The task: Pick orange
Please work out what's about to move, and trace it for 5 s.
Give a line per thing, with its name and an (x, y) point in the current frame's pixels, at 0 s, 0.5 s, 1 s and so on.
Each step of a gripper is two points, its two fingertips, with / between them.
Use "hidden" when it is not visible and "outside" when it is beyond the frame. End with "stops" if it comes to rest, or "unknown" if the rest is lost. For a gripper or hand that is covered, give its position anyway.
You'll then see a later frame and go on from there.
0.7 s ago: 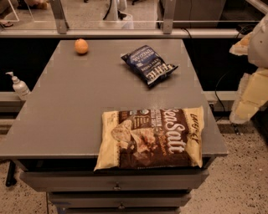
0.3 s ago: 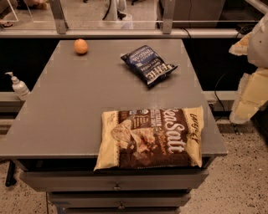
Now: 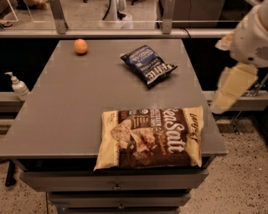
robot gripper: (215, 110)/(217, 46) (161, 93)/(171, 38) (136, 83)/(151, 33) (125, 78)/(144, 30) (117, 75)/(138, 30) (108, 70)/(131, 31) (96, 61)/(120, 31) (87, 58)/(110, 31) (77, 55)/(100, 31) (73, 54)/(93, 31) (70, 55)/(90, 32)

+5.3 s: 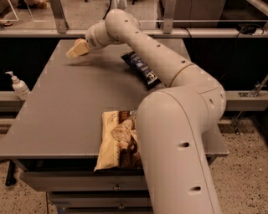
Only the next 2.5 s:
orange: (81, 46) (81, 46) (81, 46) (82, 47) (89, 46) (95, 45)
robot gripper: (69, 56)/(88, 33) (68, 53)/(84, 35) (72, 49)/(80, 40) (73, 48)/(82, 39) (80, 46)/(88, 38) (86, 46)/(93, 38)

